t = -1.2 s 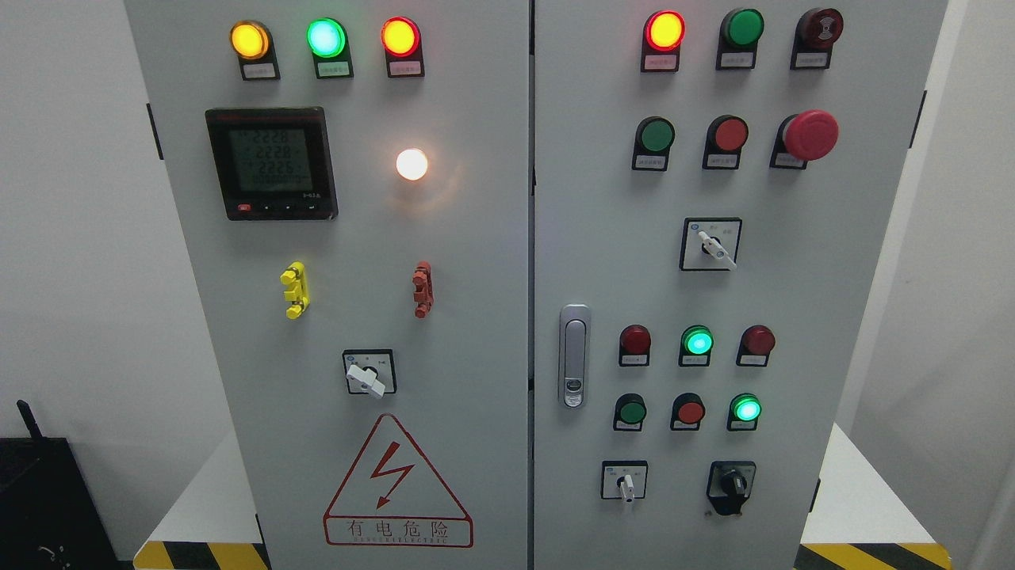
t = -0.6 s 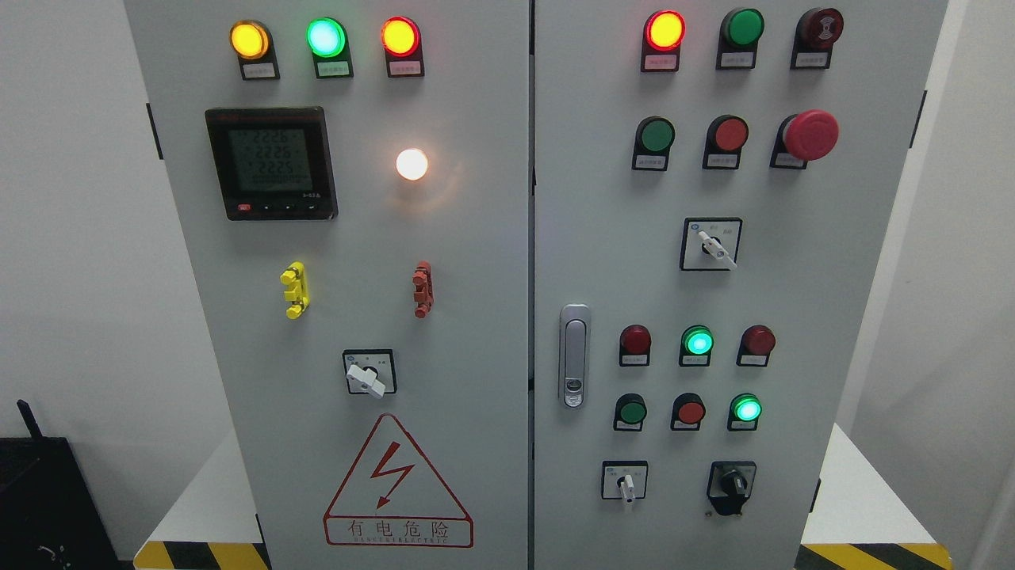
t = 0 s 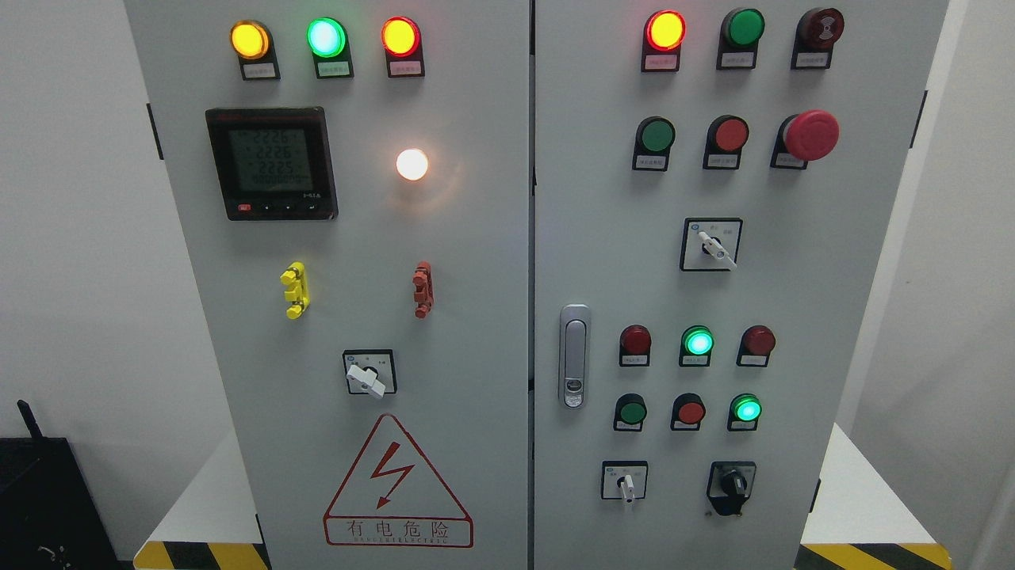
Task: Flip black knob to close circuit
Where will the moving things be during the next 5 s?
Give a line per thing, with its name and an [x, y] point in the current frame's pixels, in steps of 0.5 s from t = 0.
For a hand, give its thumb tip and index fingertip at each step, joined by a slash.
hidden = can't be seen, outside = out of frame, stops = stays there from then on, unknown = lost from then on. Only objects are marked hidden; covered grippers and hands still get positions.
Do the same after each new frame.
five-fingered robot hand: outside outside outside outside outside [715, 544]/[779, 531] [713, 525]/[778, 517] [712, 512]/[778, 508] stops

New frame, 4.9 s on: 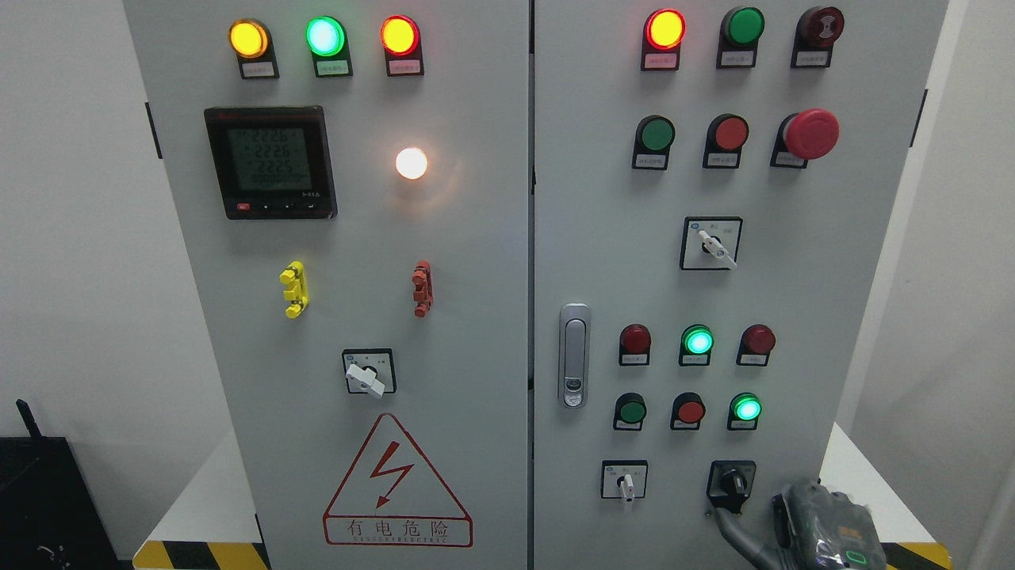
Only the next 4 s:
five-fingered robot hand: [718, 510]/[780, 503] [720, 505]/[782, 500] [727, 505]/[790, 500] [734, 509]/[797, 502] [737, 515]/[797, 510] [727, 532]/[776, 536] outside outside outside

